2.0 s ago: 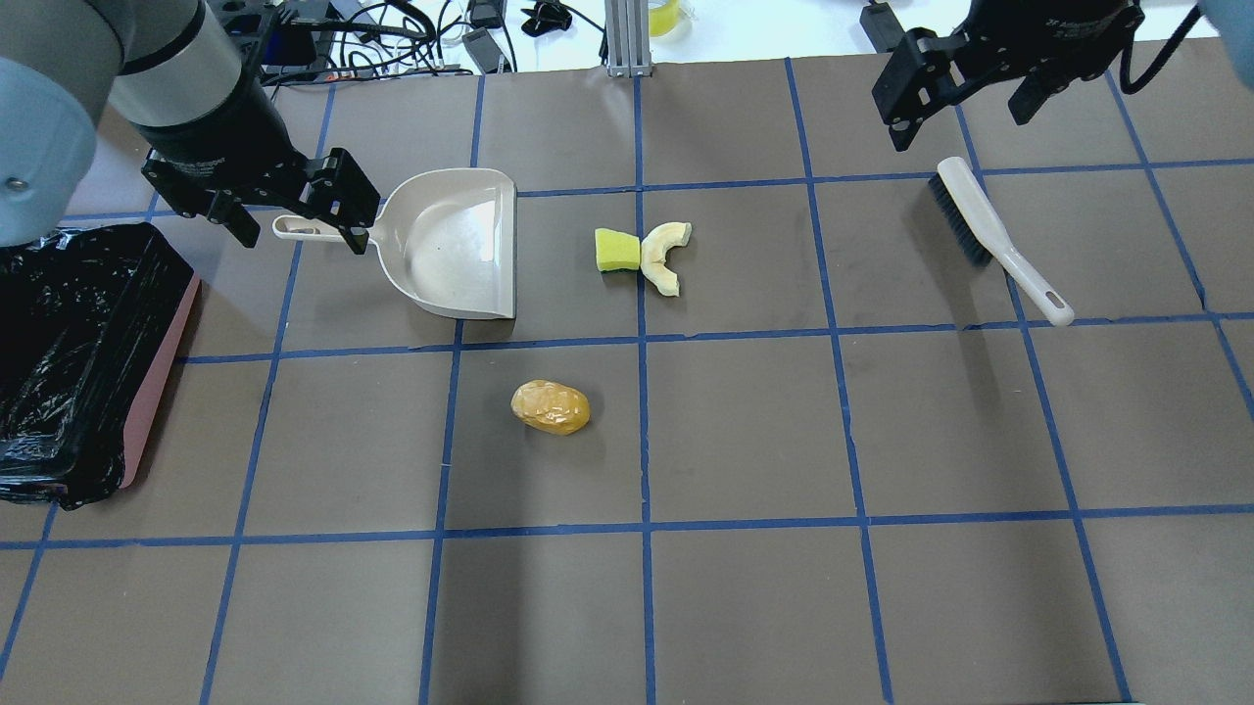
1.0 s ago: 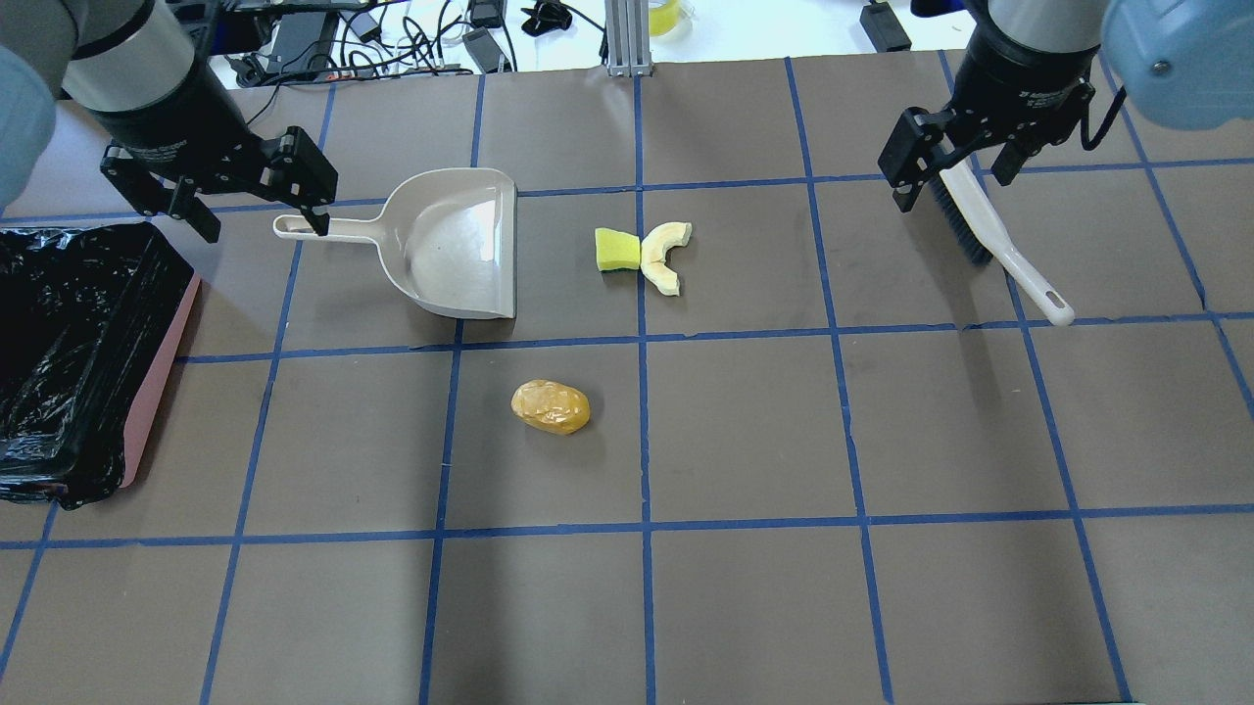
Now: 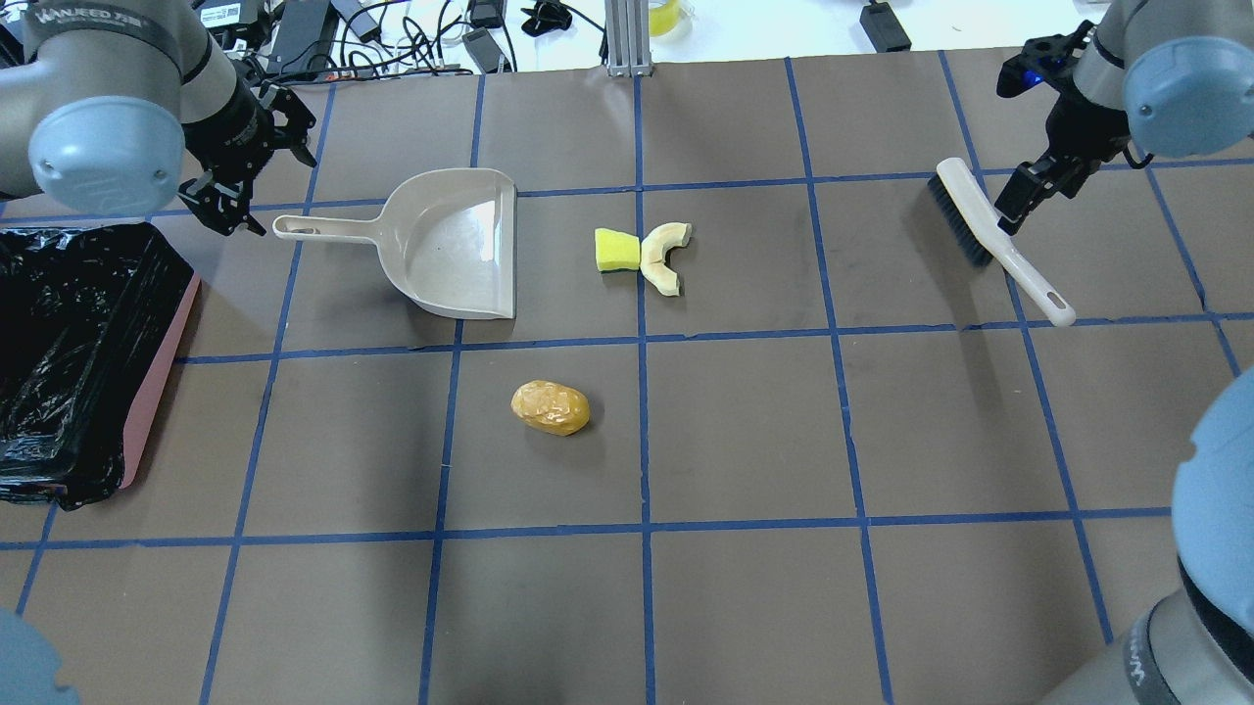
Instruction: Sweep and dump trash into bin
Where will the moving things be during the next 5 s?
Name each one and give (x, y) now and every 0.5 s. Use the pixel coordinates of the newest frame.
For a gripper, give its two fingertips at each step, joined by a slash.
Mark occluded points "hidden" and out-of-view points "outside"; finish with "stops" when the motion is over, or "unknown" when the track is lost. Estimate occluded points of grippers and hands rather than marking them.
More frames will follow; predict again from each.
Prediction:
beige dustpan: (427, 241) (427, 241) (427, 241) (427, 241) (427, 243) (432, 257) (442, 244) (485, 237) (511, 233) (523, 235) (527, 239)
white hand brush with black bristles: (995, 237) (995, 237) (995, 237) (995, 237) (995, 237) (995, 237) (990, 234) (961, 221) (876, 243) (772, 270) (703, 272)
robot's left gripper: (260, 232)/(307, 170) (300, 219)/(330, 161) (321, 242)/(345, 188) (321, 252)/(344, 198) (329, 256)/(346, 215) (340, 243)/(348, 223) (346, 219)/(355, 198) (392, 212)/(399, 191) (430, 221)/(432, 199) (437, 233)/(439, 211) (440, 238)/(442, 217)
robot's right gripper: (1008, 227)/(1064, 193) (1012, 276)/(1064, 248) (1012, 312)/(1061, 287) (1017, 314)/(1061, 293) (1019, 312)/(1057, 296) (1027, 304)/(1051, 295) (1037, 297)/(1056, 290) (1006, 278)/(1027, 272) (891, 308)/(914, 304) (779, 343)/(801, 342) (706, 345)/(727, 346)

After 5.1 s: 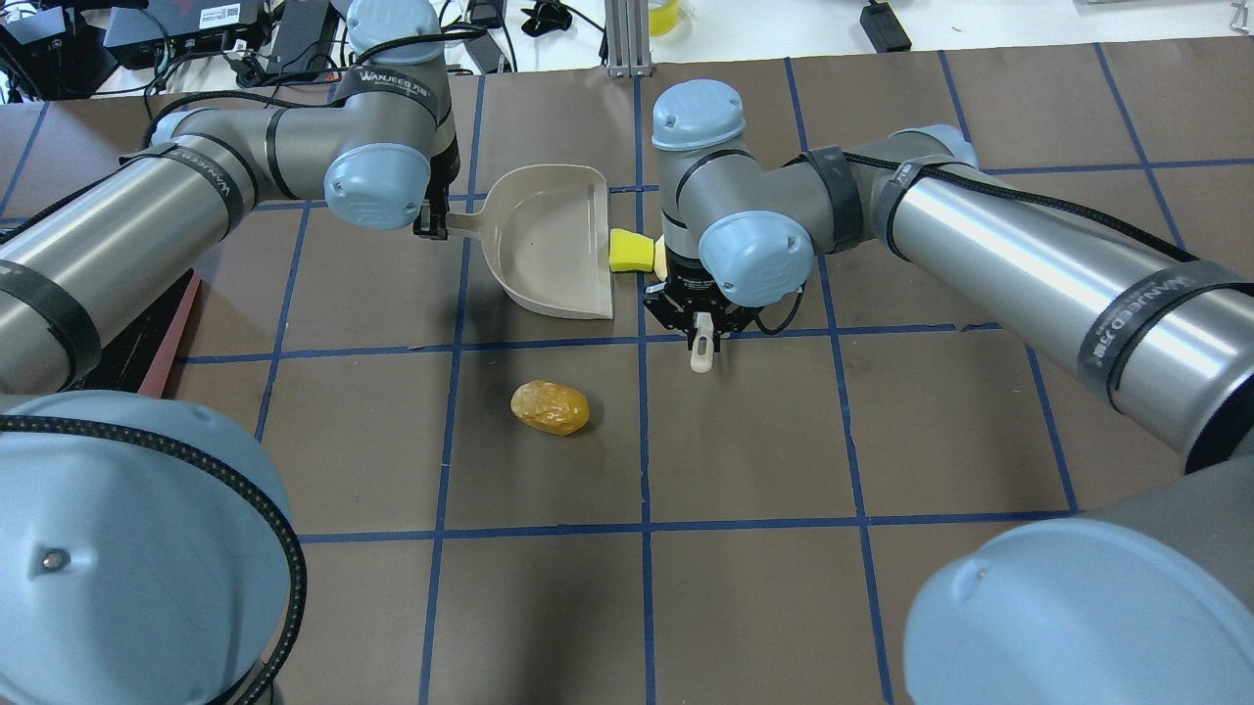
beige dustpan: (527, 239) (527, 239) (527, 239) (525, 241) (476, 239) (414, 291) (408, 365) (404, 408) stops
white hand brush with black bristles: (696, 272) (621, 263) (586, 240) (640, 228) (690, 256) (693, 329) (621, 412) (552, 453) (508, 443) (471, 426) (488, 404)
yellow-green sponge: (631, 251) (594, 246) (549, 239) (547, 241) (495, 234) (426, 276) (417, 344) (415, 385) (412, 390) (401, 394) (400, 396)
curved pale croissant: (674, 259) hidden hidden (568, 251) (523, 245) (467, 295) (458, 365) (455, 406) (448, 414) hidden (437, 417)
golden oval bread roll: (551, 407) (551, 407) (551, 407) (551, 407) (551, 407) (551, 407) (551, 407) hidden hidden hidden (462, 362)
robot's left gripper: (441, 239)/(442, 218) (442, 240)/(444, 220) (442, 240)/(444, 219) (438, 239)/(440, 219) (383, 233)/(386, 212) (313, 277)/(321, 254) (308, 362)/(315, 337) (307, 400)/(315, 376) stops
robot's right gripper: (698, 344)/(718, 346) (611, 333)/(632, 336) (562, 308)/(583, 313) (650, 299)/(672, 296) (718, 340)/(742, 336) (723, 414)/(748, 412) (643, 498)/(667, 497) (591, 526)/(614, 527) (522, 516)/(544, 519) (456, 490)/(479, 495) (486, 473)/(508, 476)

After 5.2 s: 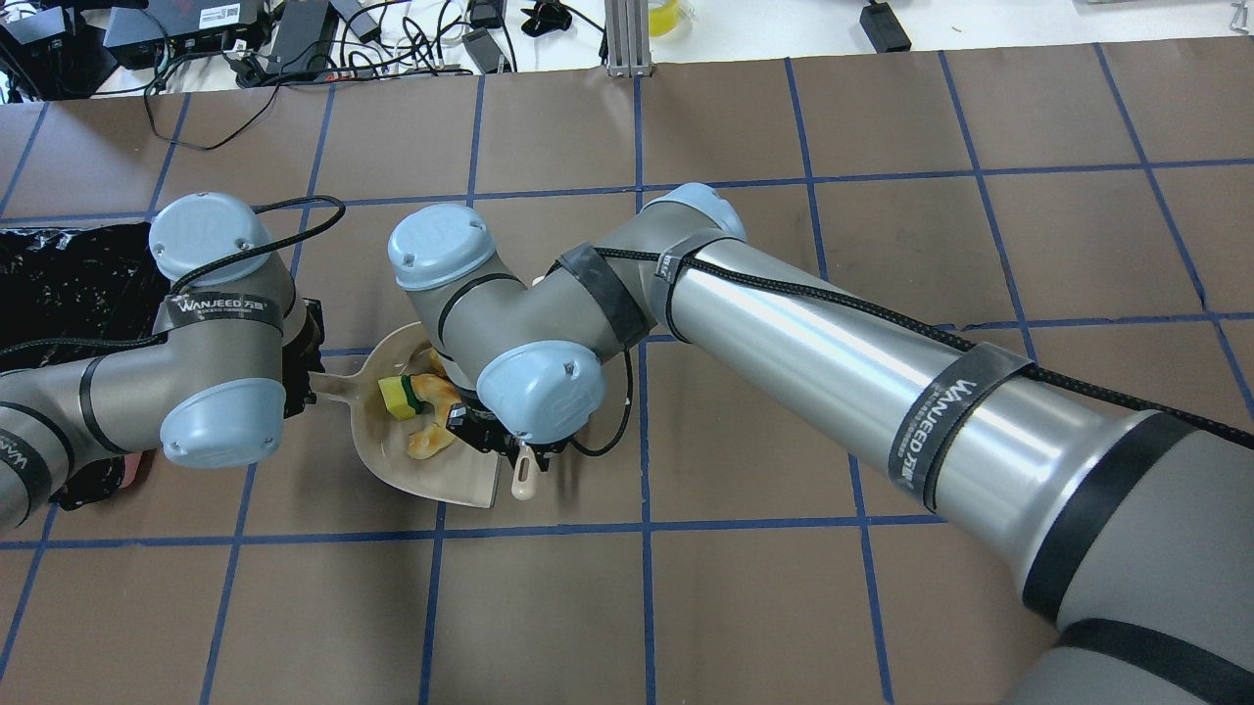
beige dustpan: (404, 409) (421, 380) (368, 289) (248, 276) (110, 292) (4, 301) (4, 287) (4, 274) (4, 229) (2, 205) hidden
white hand brush with black bristles: (502, 396) (637, 304) (830, 229) (918, 216) (972, 222) (1013, 229) (1014, 236) stops
yellow-green sponge: (402, 396) (413, 368) (359, 280) hidden hidden hidden hidden hidden (4, 227) (82, 287) hidden
curved pale croissant: (437, 417) (451, 389) (399, 301) (269, 286) (117, 296) (0, 304) hidden hidden (4, 290) (21, 344) (25, 360)
golden oval bread roll: (462, 362) (480, 329) (431, 233) (296, 220) (135, 238) (11, 252) (7, 259) (3, 266) (55, 298) (86, 338) hidden
robot's left gripper: (311, 401)/(318, 377) (319, 378)/(326, 353) (274, 292)/(281, 267) (120, 258)/(130, 230) outside outside outside outside outside outside outside
robot's right gripper: (521, 464)/(543, 465) (656, 387)/(679, 384) (843, 296)/(868, 292) (969, 266)/(993, 263) (1022, 278)/(1044, 275) (1029, 302)/(1051, 300) (1026, 313)/(1048, 312) (1026, 313)/(1048, 312) (1012, 305)/(1066, 301) (1008, 291)/(1082, 285) (1021, 255)/(1101, 248)

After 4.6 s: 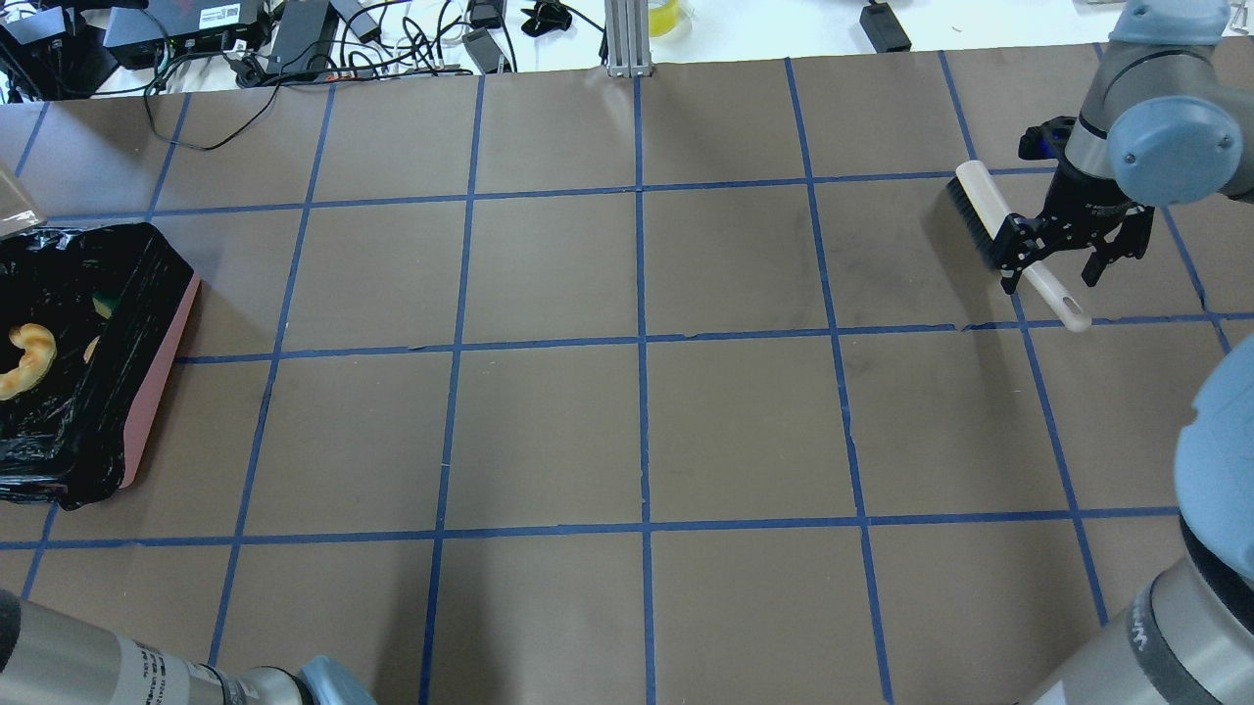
beige dustpan: (2, 200) hidden hidden hidden hidden hidden hidden (2, 190) (4, 191) (14, 199) (49, 224)
robot's right gripper: (1010, 286)/(1085, 280) (1026, 237)/(1108, 231) (1030, 177)/(1131, 169) (918, 126)/(1035, 120) (868, 159)/(982, 154) (860, 163)/(972, 159) (842, 164)/(951, 160) stops

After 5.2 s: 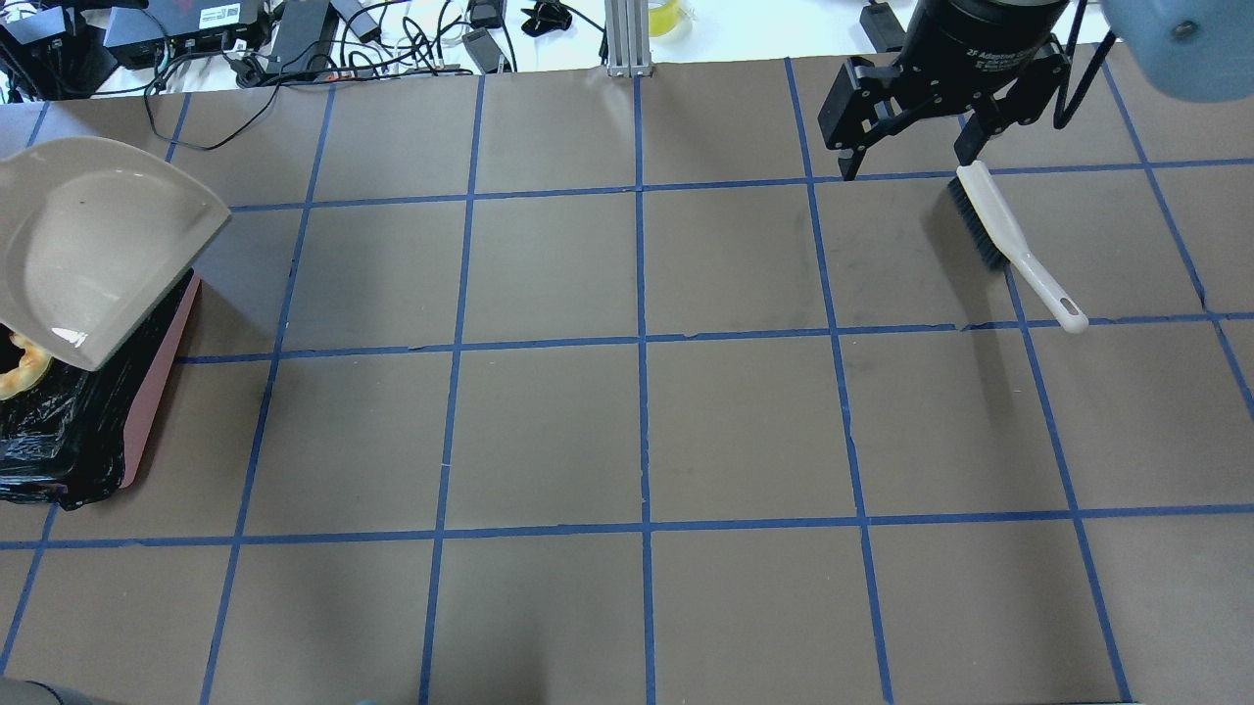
beige dustpan: (72, 241) (186, 225) (303, 196) (390, 185) (439, 193) (431, 228) (418, 240) (419, 235) stops
robot's left gripper: outside (58, 195)/(72, 169) (194, 185)/(202, 159) (301, 166)/(306, 141) (340, 180)/(347, 158) (335, 199)/(346, 179) (328, 219)/(338, 199) stops

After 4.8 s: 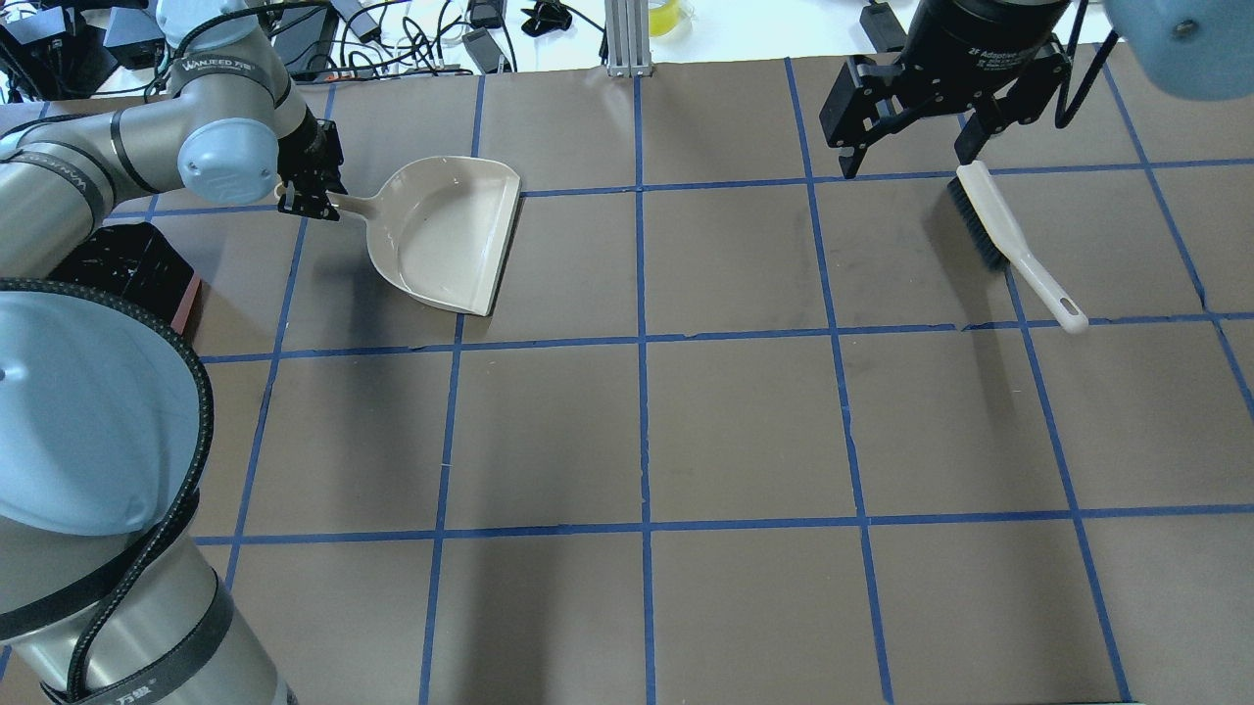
robot's left gripper: (335, 220)/(342, 200) (333, 226)/(340, 206) (332, 231)/(339, 211) (325, 233)/(334, 205) (331, 202)/(346, 164) (299, 168)/(341, 112) (316, 147)/(380, 90) (360, 180)/(439, 144) (302, 206)/(395, 201) (275, 222)/(375, 220) (273, 225)/(374, 224)

